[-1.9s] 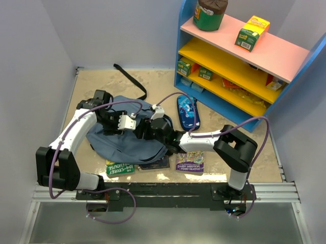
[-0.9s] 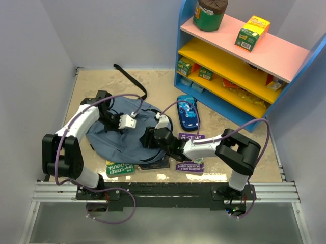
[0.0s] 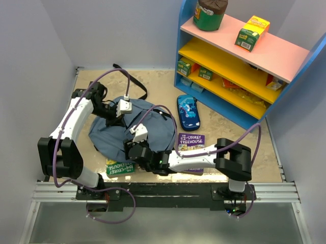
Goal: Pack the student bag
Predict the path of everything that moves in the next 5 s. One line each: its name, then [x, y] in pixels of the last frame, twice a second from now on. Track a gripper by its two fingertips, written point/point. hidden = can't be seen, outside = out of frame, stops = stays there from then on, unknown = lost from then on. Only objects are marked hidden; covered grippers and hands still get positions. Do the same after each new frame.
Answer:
blue backpack: [132, 132] [132, 132] [132, 132] [131, 133] [132, 137] [135, 140] [135, 141] [135, 142] [135, 139] [137, 134] [138, 134]
green Treehouse book: [120, 159] [120, 159] [120, 159] [120, 159] [121, 160] [124, 163] stops
robot's left gripper: [126, 125]/[126, 125] [126, 127]/[126, 127] [127, 127]/[127, 127] [128, 124]/[128, 124] [129, 126]/[129, 126] [134, 129]/[134, 129] [136, 117]/[136, 117] [135, 110]/[136, 111] [108, 94]/[120, 106] [89, 138]/[100, 147] [91, 129]/[101, 139]
robot's right gripper: [124, 146]/[135, 142] [125, 141]/[133, 138] [127, 141]/[127, 141] [126, 143]/[126, 143] [131, 146]/[131, 146] [136, 149]/[136, 149] [138, 153]/[138, 153] [137, 153]/[137, 153] [139, 133]/[151, 128] [159, 128]/[174, 125] [173, 120]/[188, 119]

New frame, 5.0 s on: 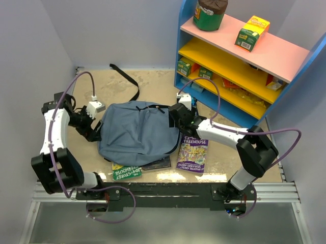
blue backpack: [138, 134] [139, 133] [130, 121] [129, 121] [129, 123] [130, 124] [130, 124] [131, 124] [127, 129] stops
robot's left gripper: [92, 129]/[102, 139] [101, 143]/[110, 152] [99, 113]/[111, 119] [111, 106]/[123, 112] [107, 97]/[119, 105] [114, 123]/[124, 133] [129, 116]/[137, 128] [132, 114]/[139, 127] [135, 106]/[136, 106] [132, 111]/[132, 112] [131, 121]/[132, 124]
robot's right gripper: [173, 120]/[188, 119] [178, 125]/[182, 125] [162, 133]/[162, 133] [146, 136]/[146, 136] [145, 130]/[157, 125] [160, 123]/[169, 120] [164, 127]/[168, 126] [163, 127]/[165, 126] [155, 128]/[157, 127] [156, 135]/[159, 134] [156, 135]/[159, 134]

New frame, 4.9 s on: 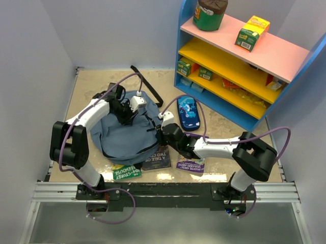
blue backpack: [126, 130] [126, 130] [126, 129] [126, 129] [126, 127] [131, 115] [127, 121] [126, 125] [126, 127] stops
robot's left gripper: [131, 121]/[132, 124] [131, 112]/[131, 112] [128, 117]/[130, 121] [129, 116]/[132, 123] [131, 121]/[131, 121] [131, 105]/[131, 105] [129, 108]/[129, 108] [128, 115]/[128, 115] stops
robot's right gripper: [156, 135]/[159, 134] [153, 135]/[162, 131] [156, 132]/[166, 128] [150, 137]/[159, 131] [150, 136]/[159, 130] [141, 145]/[147, 141] [146, 139]/[155, 134] [156, 108]/[165, 104] [155, 127]/[160, 116] [155, 133]/[156, 124] [152, 133]/[152, 127]

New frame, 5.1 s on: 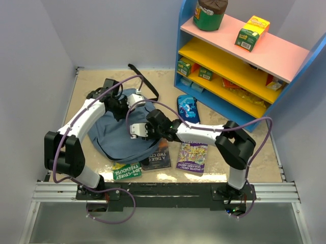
robot's right gripper: [151, 132]/[151, 127] [150, 131]/[150, 131] [150, 123]/[150, 123] [154, 126]/[154, 123] [156, 129]/[155, 122] [154, 132]/[153, 125] [151, 127]/[150, 122] [150, 127]/[149, 124] [147, 126]/[147, 126] [150, 127]/[150, 127] [152, 131]/[152, 131]

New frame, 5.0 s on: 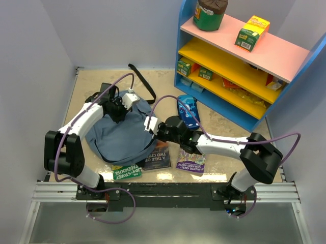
blue backpack: [121, 130] [120, 130] [121, 130] [123, 131] [124, 131] [125, 129] [125, 125] [124, 123] [120, 124] [114, 127] [111, 128]
robot's left gripper: [123, 119]/[124, 119] [117, 101]/[125, 115] [141, 109]/[139, 125] [150, 112]/[145, 126] [149, 120]/[148, 121] [147, 115]/[147, 115] [145, 107]/[145, 108] [141, 104]/[142, 104] [121, 95]/[125, 96] [120, 89]/[128, 102] [146, 100]/[146, 116]
robot's right gripper: [152, 131]/[152, 131] [150, 128]/[150, 127] [150, 128]/[150, 128] [150, 127]/[150, 127] [150, 127]/[150, 127] [152, 129]/[152, 129] [148, 136]/[148, 136] [132, 154]/[132, 154] [143, 134]/[143, 134] [144, 130]/[144, 129] [143, 132]/[144, 132]

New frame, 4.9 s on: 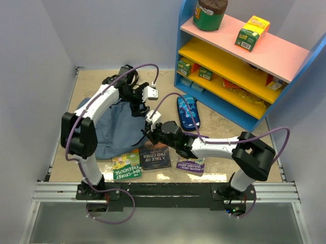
robot's left gripper: [146, 100]/[146, 116] [147, 103]/[146, 117] [148, 115]/[148, 115] [148, 114]/[148, 114] [147, 115]/[147, 115] [136, 96]/[142, 111] [136, 127]/[141, 141] [136, 128]/[142, 142] [141, 137]/[141, 137] [139, 139]/[139, 139] [140, 130]/[142, 135]
robot's right gripper: [143, 132]/[144, 132] [143, 134]/[143, 134] [143, 134]/[143, 134] [128, 149]/[128, 149] [112, 153]/[112, 153] [123, 140]/[133, 126] [156, 119]/[167, 114] [154, 126]/[163, 122] [148, 130]/[155, 127] [147, 131]/[150, 129] [150, 133]/[150, 133]

